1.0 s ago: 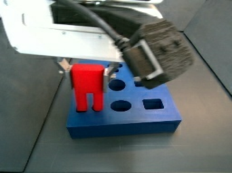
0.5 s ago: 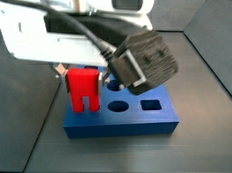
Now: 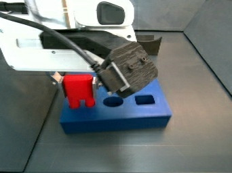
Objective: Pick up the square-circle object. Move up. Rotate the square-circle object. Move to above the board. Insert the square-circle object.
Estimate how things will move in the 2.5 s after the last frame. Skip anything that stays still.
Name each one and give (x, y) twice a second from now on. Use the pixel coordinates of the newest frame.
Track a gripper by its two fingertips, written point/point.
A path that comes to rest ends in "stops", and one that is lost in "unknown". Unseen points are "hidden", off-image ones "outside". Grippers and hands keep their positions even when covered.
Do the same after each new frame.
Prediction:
red two-pronged square-circle peg: (80, 94) (79, 96) (79, 98) (81, 100) (87, 101) (90, 102)
blue board with shaped holes: (113, 90) (112, 90) (111, 90) (112, 89) (116, 89) (119, 89)
gripper: (91, 96)/(73, 96) (91, 95)/(73, 96) (89, 100)/(70, 101) (94, 103)/(76, 104) (99, 104)/(81, 106) (103, 104)/(86, 106)

